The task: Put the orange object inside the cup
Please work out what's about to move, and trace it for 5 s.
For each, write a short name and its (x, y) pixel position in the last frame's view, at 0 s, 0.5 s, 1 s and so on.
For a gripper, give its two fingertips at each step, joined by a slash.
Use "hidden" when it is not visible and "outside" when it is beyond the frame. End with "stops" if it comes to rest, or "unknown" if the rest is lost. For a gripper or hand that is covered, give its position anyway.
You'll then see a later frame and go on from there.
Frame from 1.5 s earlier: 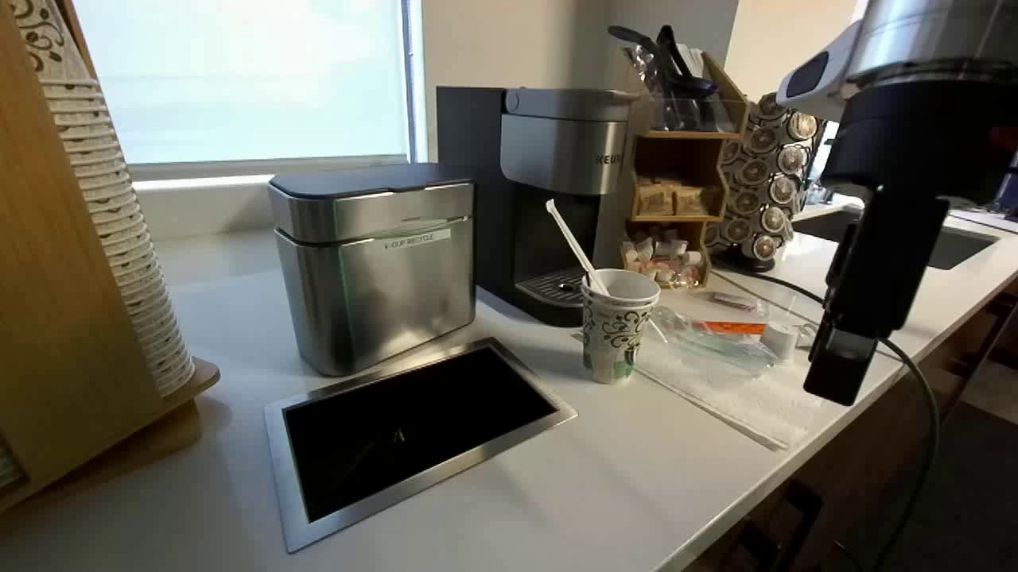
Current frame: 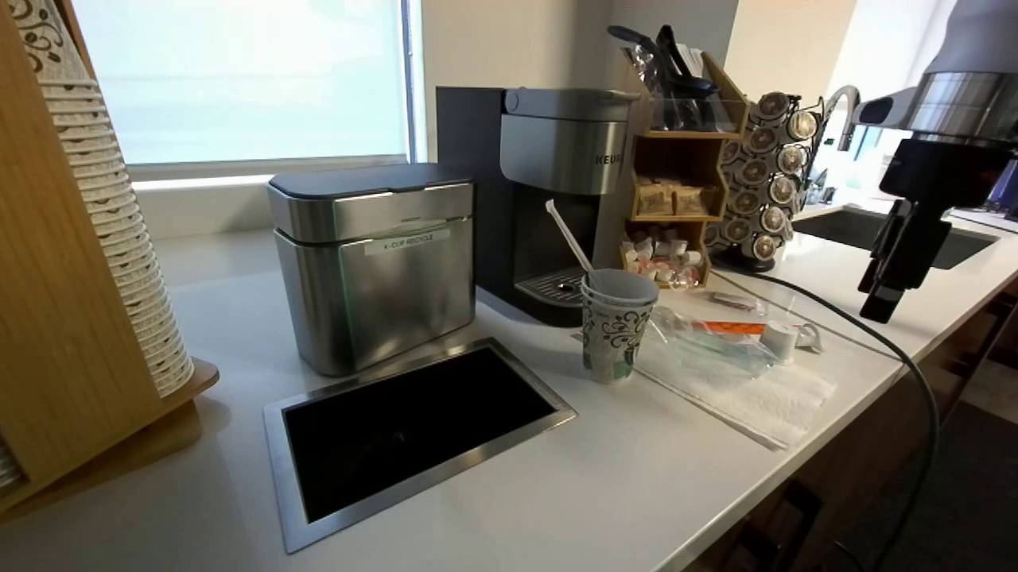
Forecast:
long orange packet: (741, 329) (741, 329) (741, 329) (741, 329) (741, 329) (741, 329) (740, 327) (738, 324) (736, 321) (742, 301) (774, 260)
gripper: (868, 295)/(872, 321) (849, 270)/(887, 286) (836, 261)/(876, 279) (843, 278)/(885, 303) (835, 276)/(878, 307) (814, 292)/(854, 326) (801, 293)/(842, 327) (782, 312)/(819, 344) (781, 324)/(794, 337) (788, 322)/(791, 324) (831, 255)/(834, 258)

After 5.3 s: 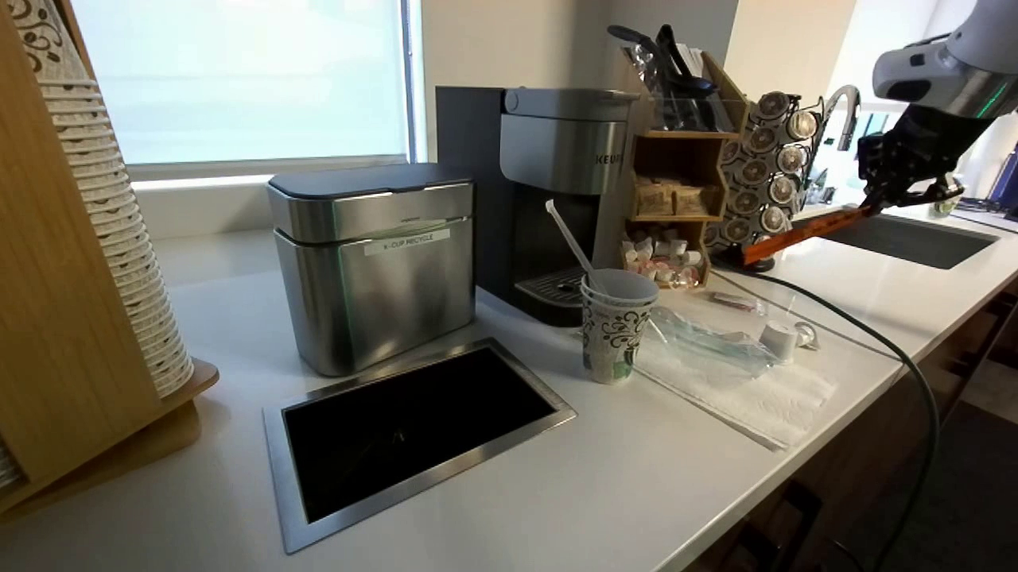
long orange packet: (808, 230) (768, 190) (750, 176) (734, 163) (709, 172) (702, 185) (675, 187) (645, 203) (634, 222) (629, 234) (632, 254)
gripper: (864, 210)/(868, 213) (820, 139)/(824, 143) (814, 137)/(818, 140) (792, 109)/(796, 112) (737, 95)/(742, 98) (726, 103)/(732, 105) (693, 90)/(698, 91) (659, 115)/(664, 116) (639, 133)/(644, 134) (628, 137)/(634, 138) (627, 159)/(632, 160)

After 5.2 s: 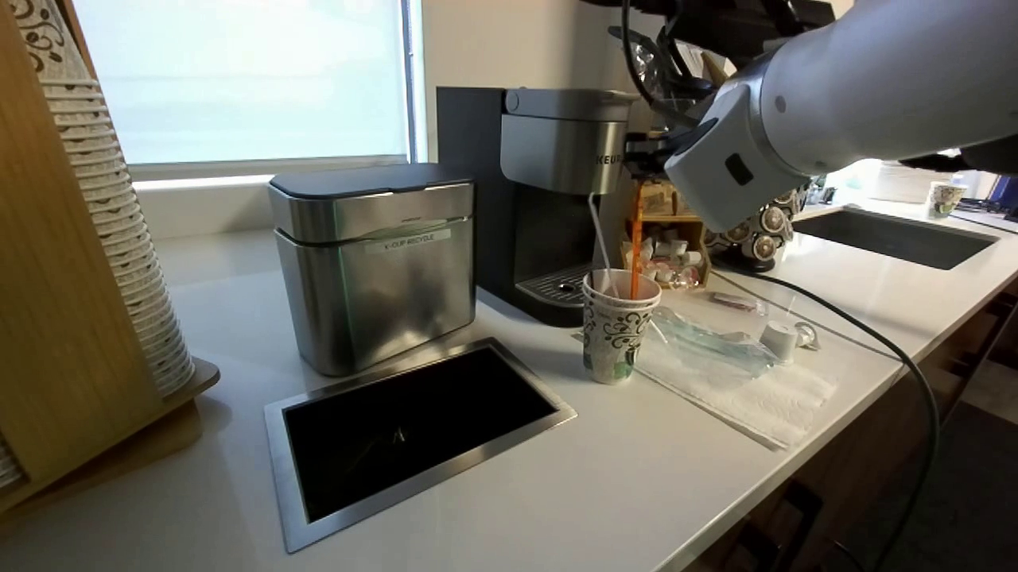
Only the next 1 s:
gripper: (632, 169)/(637, 170) (627, 183)/(639, 184) (610, 185)/(660, 188)

